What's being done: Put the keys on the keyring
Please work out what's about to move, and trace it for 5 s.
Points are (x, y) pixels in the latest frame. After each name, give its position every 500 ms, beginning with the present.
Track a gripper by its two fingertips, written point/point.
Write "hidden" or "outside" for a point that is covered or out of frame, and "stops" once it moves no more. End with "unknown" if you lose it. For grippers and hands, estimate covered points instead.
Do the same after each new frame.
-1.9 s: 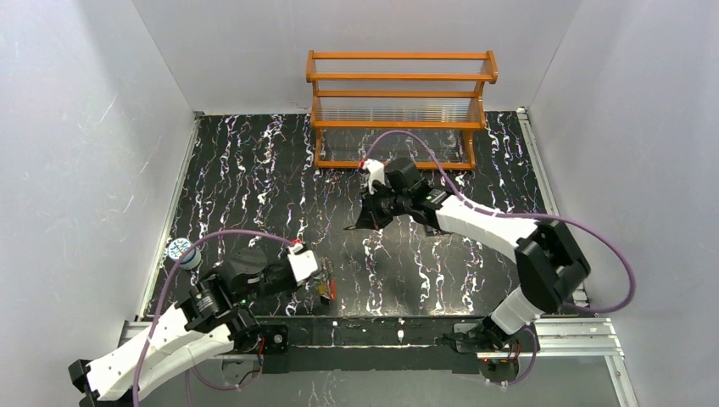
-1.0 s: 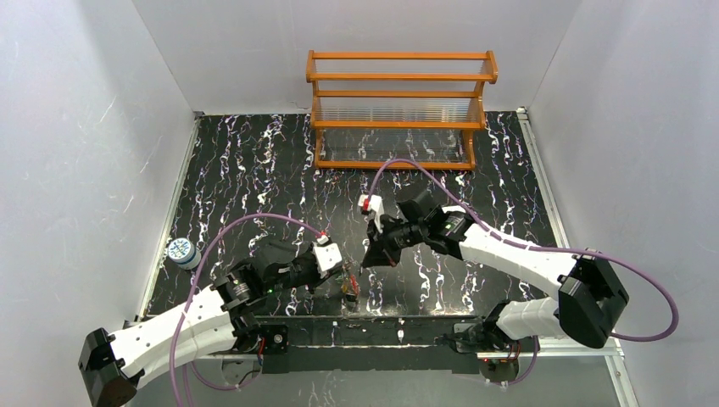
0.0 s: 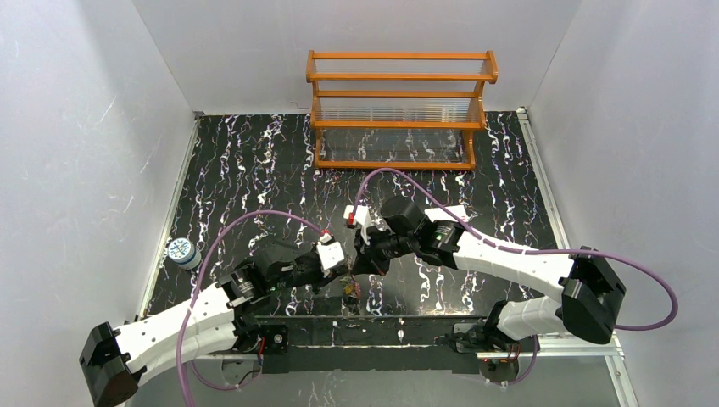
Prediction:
robot's right gripper: (352, 272)/(352, 272) (354, 268)/(354, 268) (353, 272)/(353, 272) (352, 273)/(352, 273) (352, 272)/(352, 272) (353, 267)/(353, 267) (356, 264)/(356, 264) (357, 262)/(357, 261) (356, 268)/(365, 243) (358, 279)/(358, 260) (356, 278)/(356, 268)

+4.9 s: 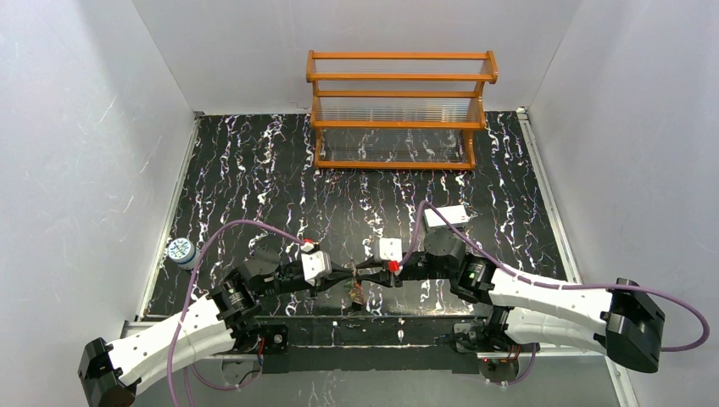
robot's right gripper: (356, 278)/(356, 268) (356, 273)/(356, 273) (353, 268)/(353, 268) (353, 277)/(353, 277) (356, 280)/(356, 280) (354, 279)/(354, 279) (354, 279)/(354, 279) (354, 279)/(354, 279) (354, 278)/(354, 278) (352, 267)/(354, 241) (356, 268)/(352, 248)

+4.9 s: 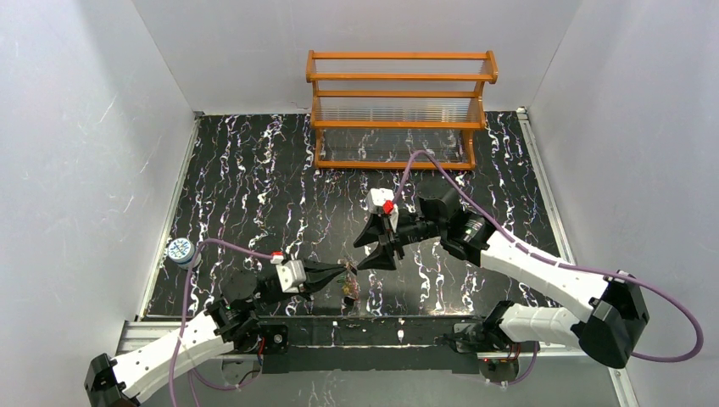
black-headed key: (353, 271) (356, 277) (358, 277) (358, 275) (357, 274) (356, 273) (356, 273) (357, 272) (358, 274) (353, 284) (349, 295)
robot's right gripper: (357, 267)/(353, 246) (354, 269)/(350, 256) (353, 268)/(353, 267) (357, 266)/(357, 266) (361, 273)/(359, 262) (359, 280)/(356, 262) (359, 270)/(359, 270) (361, 270)/(361, 270) (364, 279)/(365, 266) (358, 270)/(357, 258) (352, 274)/(350, 261)

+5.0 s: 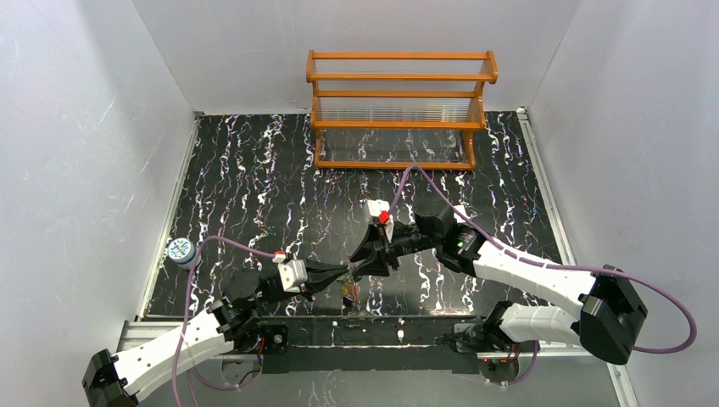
robot's left gripper: (348, 268)/(348, 268) (348, 268)/(348, 268) (348, 269)/(348, 269) (349, 269)/(349, 269) (348, 267)/(349, 269) (344, 248)/(348, 260) (350, 264)/(352, 272) (361, 270)/(361, 273) (362, 271)/(362, 271) (350, 266)/(350, 266) (345, 261)/(345, 261)
robot's right gripper: (351, 274)/(350, 261) (351, 274)/(350, 265) (351, 273)/(351, 268) (351, 271)/(350, 263) (351, 269)/(351, 269) (358, 262)/(358, 262) (361, 272)/(361, 272) (361, 274)/(361, 274) (361, 274)/(361, 272) (356, 267)/(358, 242) (352, 262)/(353, 245)

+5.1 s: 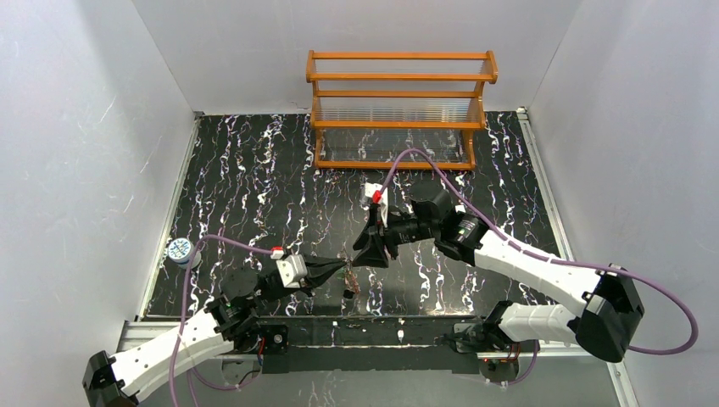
robot's right gripper: (351, 263)/(353, 248) (352, 265)/(354, 253) (355, 262)/(355, 262) (354, 263)/(354, 263) (352, 271)/(353, 263) (353, 264)/(353, 250) (349, 264)/(348, 258) (350, 269)/(350, 260) (352, 271)/(351, 261) (350, 265)/(350, 265) (355, 263)/(355, 263)

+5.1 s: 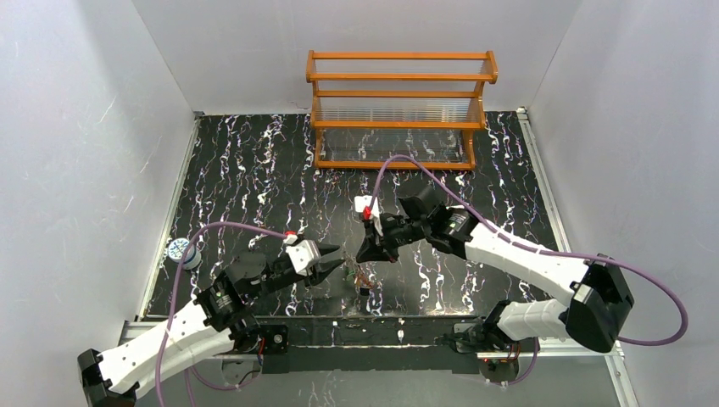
black-headed key: (364, 289) (349, 295) (343, 293) (340, 291) (345, 288) (352, 285) (351, 285) (345, 289) stops
robot's left gripper: (341, 249)/(345, 258) (345, 260)/(348, 269) (353, 266)/(354, 269) (353, 267)/(353, 267) (347, 264)/(347, 264) stops
robot's right gripper: (356, 260)/(356, 260) (353, 265)/(353, 265) (352, 269)/(352, 269) (353, 269)/(353, 268) (348, 258)/(351, 238) (346, 257)/(349, 242) (347, 253)/(347, 253) (346, 260)/(346, 260) (354, 267)/(355, 249) (347, 267)/(347, 259) (344, 262)/(344, 262)

